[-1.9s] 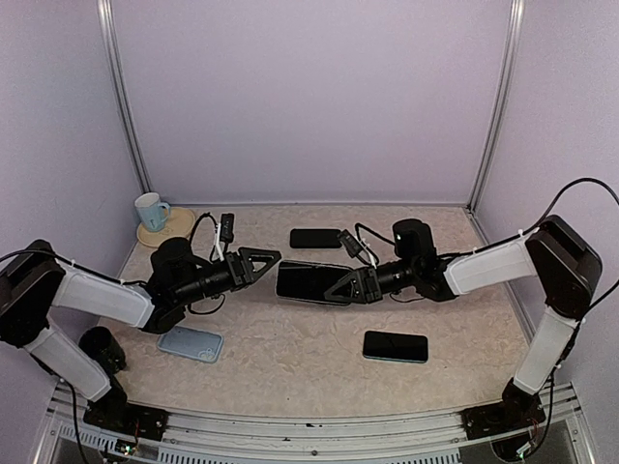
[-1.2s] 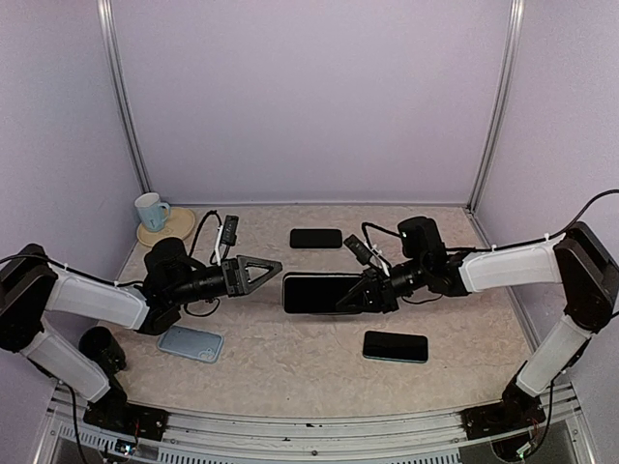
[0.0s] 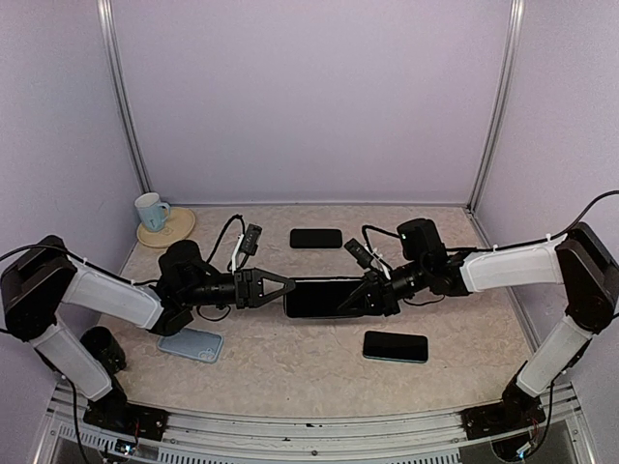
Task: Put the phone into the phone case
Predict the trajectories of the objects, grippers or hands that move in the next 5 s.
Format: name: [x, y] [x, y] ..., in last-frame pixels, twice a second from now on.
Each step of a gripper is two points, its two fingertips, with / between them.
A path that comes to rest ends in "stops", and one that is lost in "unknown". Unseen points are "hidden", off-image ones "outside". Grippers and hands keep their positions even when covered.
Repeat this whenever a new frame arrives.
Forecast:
black phone in black case: [324, 298] [324, 297] [323, 290] [329, 278] [329, 278] [329, 277] [330, 276] [329, 276] [327, 276] [343, 270] [342, 274]
robot's left gripper: [294, 285]/[295, 285] [293, 283]/[294, 284] [288, 278]/[293, 280] [291, 279]/[295, 282] [297, 288]/[299, 290] [297, 290]/[299, 291] [298, 286]/[298, 287] [294, 288]/[294, 289] [291, 290]/[290, 291] [273, 281]/[269, 287] [276, 273]/[276, 280]
robot's right gripper: [338, 311]/[338, 309] [337, 311]/[337, 309] [335, 303]/[335, 302] [342, 291]/[342, 290] [342, 290]/[342, 288] [342, 291]/[342, 289] [345, 288]/[345, 287] [346, 289]/[345, 288] [344, 290]/[343, 289] [359, 283]/[358, 282] [358, 286]/[357, 285]

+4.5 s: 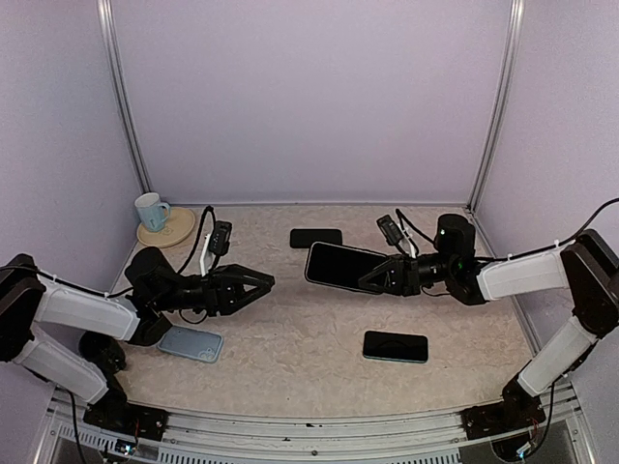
black phone in black case: [346, 269] [342, 275] [338, 280] [333, 285] [328, 290] [326, 294] [324, 297] [322, 300] [322, 299] [319, 305] [318, 305]
robot's left gripper: [273, 280]/[269, 287] [276, 272]/[277, 279] [292, 267]/[297, 273] [299, 268]/[302, 272] [299, 271]/[303, 276] [302, 277]/[303, 277] [299, 284]/[300, 285] [297, 284]/[298, 285] [298, 280]/[299, 280] [299, 285]/[300, 285] [299, 287]/[300, 287]
robot's right gripper: [359, 283]/[358, 282] [358, 287]/[357, 286] [346, 299]/[346, 298] [341, 305]/[340, 304] [340, 304]/[340, 303] [341, 305]/[340, 304] [345, 306]/[338, 292] [345, 310]/[344, 290] [339, 324]/[342, 284] [329, 336]/[334, 290] [322, 332]/[327, 286]

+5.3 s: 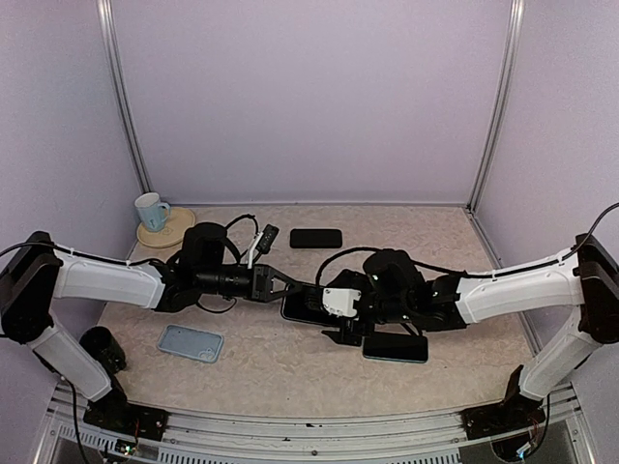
robot's left gripper: [298, 286]/[299, 286] [297, 282]/[299, 282] [295, 282]/[296, 282] [281, 269]/[285, 264] [277, 281]/[289, 277] [284, 300]/[297, 299] [288, 310]/[298, 309] [298, 305]/[299, 304] [297, 302]/[301, 301] [301, 304]/[302, 304] [296, 304]/[297, 304]
robot's right gripper: [323, 333]/[329, 288] [322, 321]/[329, 284] [321, 321]/[328, 285] [327, 333]/[332, 297] [327, 331]/[334, 295] [330, 328]/[338, 293] [329, 322]/[338, 286] [332, 320]/[341, 284] [330, 318]/[340, 282] [328, 321]/[338, 285] [326, 322]/[338, 278]

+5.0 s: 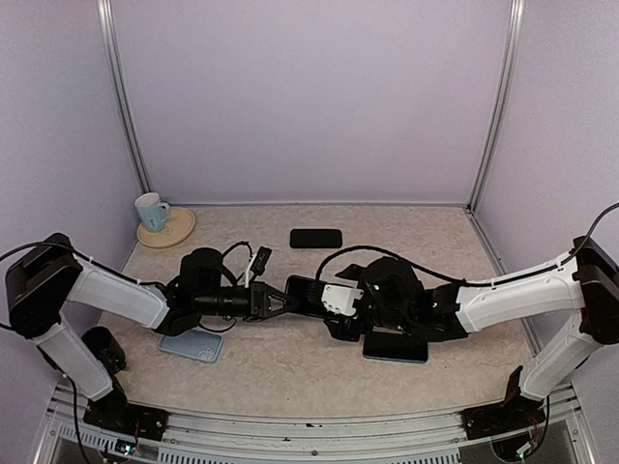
black phone in black case: [319, 299] [301, 294] [301, 288] [302, 283] [301, 285] [303, 290] [305, 295] [306, 294] [307, 294] [313, 283] [317, 272]
robot's left gripper: [295, 304]/[296, 303] [279, 300]/[280, 298] [280, 292]/[281, 290] [281, 292]/[281, 290] [280, 294]/[281, 292] [281, 300]/[282, 299] [282, 302]/[283, 300] [284, 302]/[284, 300] [283, 301]/[285, 297] [254, 291]/[258, 283] [238, 288]/[245, 278]
robot's right gripper: [326, 321]/[339, 276] [319, 317]/[329, 277] [315, 320]/[320, 293] [312, 303]/[314, 289] [312, 301]/[312, 295] [309, 317]/[313, 280] [308, 318]/[311, 271] [306, 316]/[308, 277] [306, 313]/[308, 279] [316, 305]/[319, 275] [319, 287]/[322, 260]

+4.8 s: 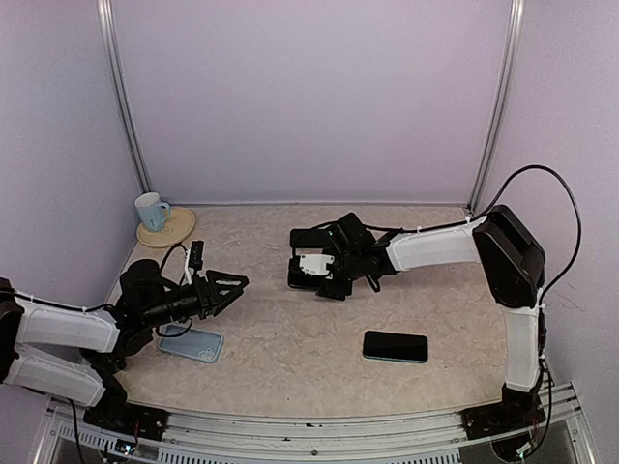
robot's left gripper: [241, 289]/[246, 280] [236, 290]/[244, 280] [234, 290]/[243, 280] [234, 290]/[243, 280] [234, 290]/[243, 279] [235, 291]/[244, 280] [235, 291]/[244, 280] [235, 292]/[246, 281] [238, 297]/[251, 287] [246, 299]/[261, 290] [248, 301]/[264, 292]
robot's right gripper: [318, 293]/[322, 266] [316, 279]/[319, 253] [317, 286]/[318, 260] [316, 290]/[317, 262] [315, 291]/[317, 262] [305, 292]/[310, 260] [302, 287]/[310, 254] [306, 295]/[313, 262] [331, 310]/[341, 275] [359, 348]/[368, 313] [378, 361]/[386, 326]

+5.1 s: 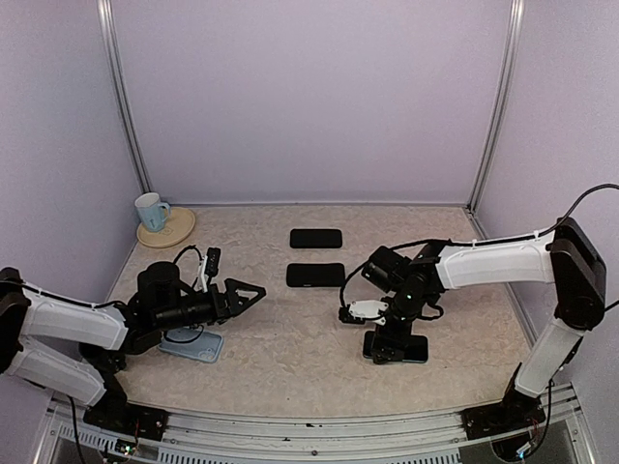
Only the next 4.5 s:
black phone with teal edge: [396, 346] [396, 346] [396, 345] [386, 344] [348, 330] [298, 312] [296, 311] [300, 306] [294, 305] [288, 304]
robot's left gripper: [248, 301]/[264, 291] [251, 303]/[266, 294] [251, 302]/[266, 293] [249, 299]/[264, 289] [233, 290]/[248, 277] [200, 294]/[217, 277] [196, 302]/[213, 282] [214, 308]/[233, 290] [245, 303]/[262, 291] [256, 306]/[269, 298]
robot's right gripper: [377, 361]/[384, 327] [377, 361]/[385, 328] [376, 357]/[382, 329] [366, 355]/[371, 331] [328, 344]/[333, 319] [275, 321]/[280, 297] [279, 324]/[283, 298] [278, 314]/[283, 287] [272, 316]/[276, 285] [268, 317]/[271, 285]

